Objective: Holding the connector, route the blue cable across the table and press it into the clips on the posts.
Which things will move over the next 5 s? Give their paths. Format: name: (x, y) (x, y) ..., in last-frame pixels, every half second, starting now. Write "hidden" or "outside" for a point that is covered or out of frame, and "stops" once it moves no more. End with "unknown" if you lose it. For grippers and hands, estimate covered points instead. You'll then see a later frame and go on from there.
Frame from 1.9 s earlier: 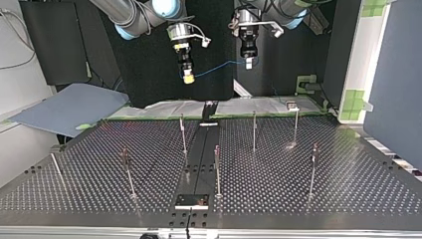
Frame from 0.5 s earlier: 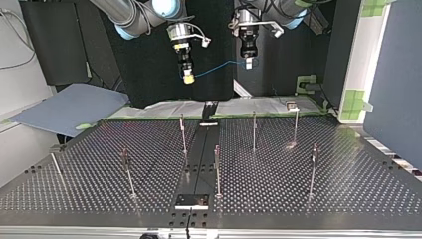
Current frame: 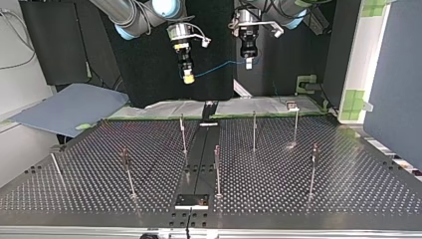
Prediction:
blue cable with connector: (243, 69) (243, 69) (243, 69) (243, 69) (243, 69) (243, 69) (245, 67) (245, 67) (245, 67) (246, 69) (251, 76)
robot's left gripper: (249, 68) (249, 68) (249, 68) (249, 68) (249, 68) (249, 68) (250, 67) (250, 67) (250, 67) (251, 68) (262, 79)
robot's right gripper: (190, 79) (190, 79) (190, 79) (190, 79) (190, 79) (190, 79) (196, 73) (196, 73) (196, 73) (197, 80) (202, 93)

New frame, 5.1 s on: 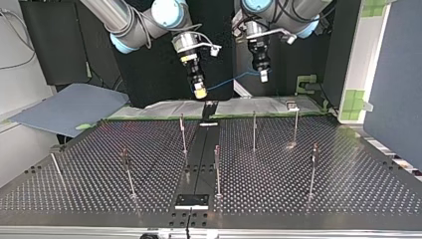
blue cable with connector: (251, 77) (258, 84) (266, 90) (274, 96) (281, 104) (288, 111) (295, 119) (299, 126) (303, 132) (304, 138) (301, 141)
robot's left gripper: (265, 81) (284, 89) (299, 98) (314, 110) (320, 117) (330, 133) (336, 142) (335, 150) (342, 155) (342, 161) (337, 168)
robot's right gripper: (202, 93) (211, 97) (220, 105) (230, 110) (234, 121) (243, 129) (250, 136) (251, 149) (256, 164) (258, 170) (252, 168)

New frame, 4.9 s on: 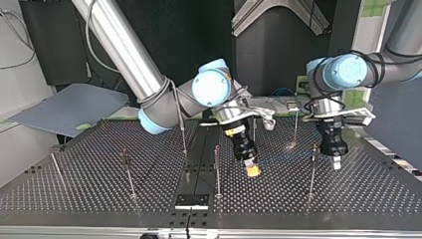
blue cable with connector: (301, 141) (297, 144) (296, 141) (293, 136) (289, 135) (287, 138) (285, 141) (283, 144) stops
robot's left gripper: (338, 168) (334, 170) (334, 155) (329, 143) (328, 136) (323, 128) (308, 123) (292, 133) (275, 139) (280, 150) (282, 161)
robot's right gripper: (253, 167) (248, 167) (247, 158) (238, 150) (234, 151) (229, 155) (228, 159) (221, 160) stops

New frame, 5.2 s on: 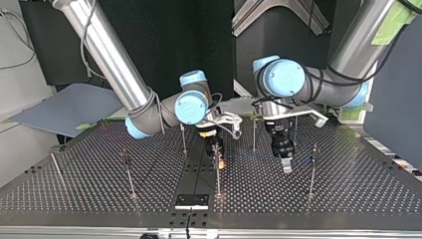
blue cable with connector: (282, 146) (282, 146) (283, 147) (284, 147) (284, 141) (286, 133) (286, 126) (287, 121) (286, 120) (285, 121) (284, 123)
robot's left gripper: (287, 167) (287, 171) (282, 164) (282, 165) (278, 155) (281, 144) (279, 129) (276, 117) (270, 101) (264, 108) (265, 114)
robot's right gripper: (220, 160) (221, 160) (220, 160) (221, 160) (221, 156) (221, 140) (220, 129) (223, 119) (223, 119) (221, 120) (220, 124)

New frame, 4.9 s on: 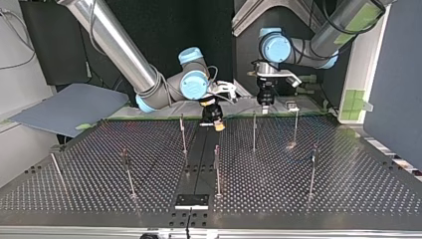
blue cable with connector: (284, 123) (283, 125) (281, 129) (280, 130) (280, 129) (280, 127) (279, 127) (277, 128) stops
robot's left gripper: (265, 113) (269, 123) (273, 133) (276, 139) (278, 133) (274, 124) (267, 109) (252, 110) (231, 113) (233, 123) (236, 129)
robot's right gripper: (219, 123) (217, 127) (212, 133) (210, 135) (210, 135) (210, 135) (209, 135) (203, 136) (199, 137) stops

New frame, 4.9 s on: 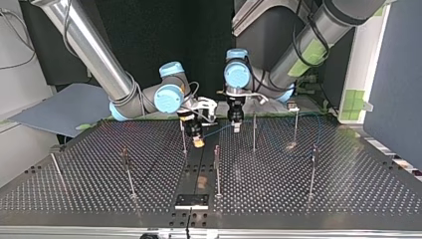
blue cable with connector: (275, 129) (275, 129) (275, 130) (274, 130) (272, 131) (271, 131) (267, 131) (266, 131) (267, 137) (264, 143) (261, 149)
robot's left gripper: (235, 129) (236, 127) (234, 128) (235, 130) (237, 131) (237, 137) (240, 142) (240, 144) (241, 157) (241, 169) (246, 177)
robot's right gripper: (200, 139) (200, 139) (200, 139) (200, 139) (197, 143) (191, 149) (180, 158) (180, 157) (186, 156) (176, 164) (167, 175)

